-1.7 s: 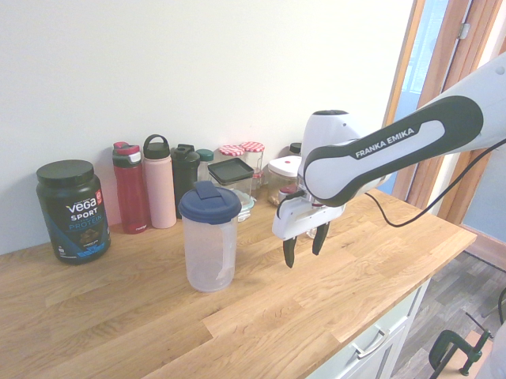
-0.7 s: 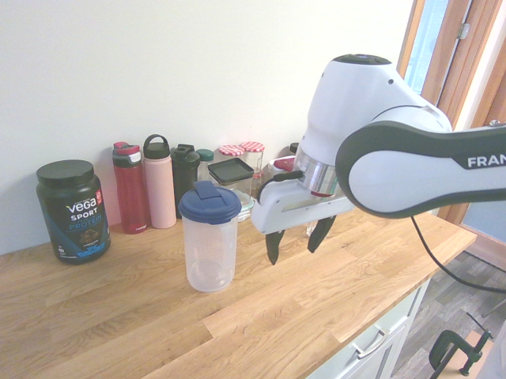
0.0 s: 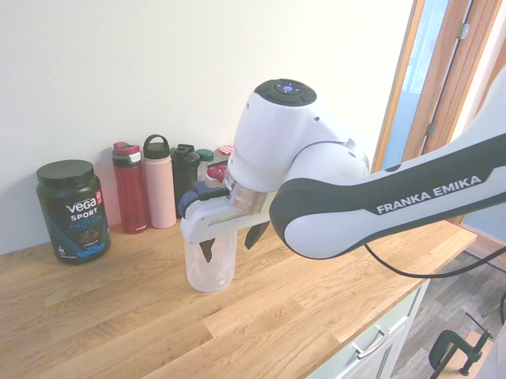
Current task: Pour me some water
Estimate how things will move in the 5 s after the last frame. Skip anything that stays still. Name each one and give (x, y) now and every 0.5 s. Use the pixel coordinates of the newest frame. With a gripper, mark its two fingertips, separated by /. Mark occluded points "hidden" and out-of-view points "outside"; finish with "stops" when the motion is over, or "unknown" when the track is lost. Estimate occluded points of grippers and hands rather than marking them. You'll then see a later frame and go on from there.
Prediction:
clear pitcher with blue lid: (210, 235) (210, 235) (209, 234) (210, 232) (266, 211) (343, 212) (401, 208) (387, 196) (374, 186) (377, 182) (376, 181)
robot gripper: (208, 263)/(248, 249) (209, 253)/(236, 244) (213, 251)/(234, 243) (219, 248)/(233, 240) (286, 220)/(293, 213) (371, 216)/(373, 210) (428, 211)/(428, 205) (412, 192)/(410, 187) (396, 176)/(394, 172) (397, 171)/(394, 167) (396, 169)/(393, 165)

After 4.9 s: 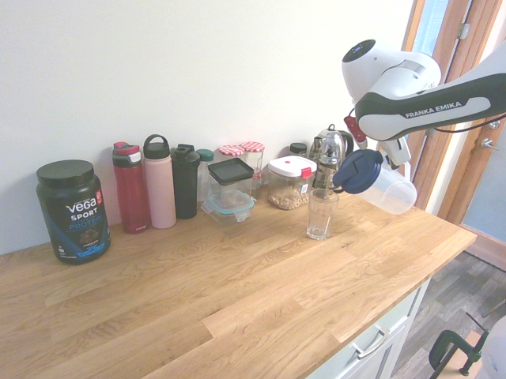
clear pitcher with blue lid: (376, 181) (378, 180) (381, 178) (385, 184) (390, 190) (336, 204) (225, 226) (220, 225) (206, 228) (202, 225) (201, 227)
robot gripper: (395, 169)/(391, 165) (398, 171)/(397, 167) (402, 173)/(402, 168) (407, 183)/(410, 178) (412, 193)/(418, 188) (361, 214)/(369, 208) (241, 241)/(249, 234) (229, 239)/(245, 229) (216, 242)/(232, 233) (210, 240)/(225, 231) (208, 244)/(225, 237)

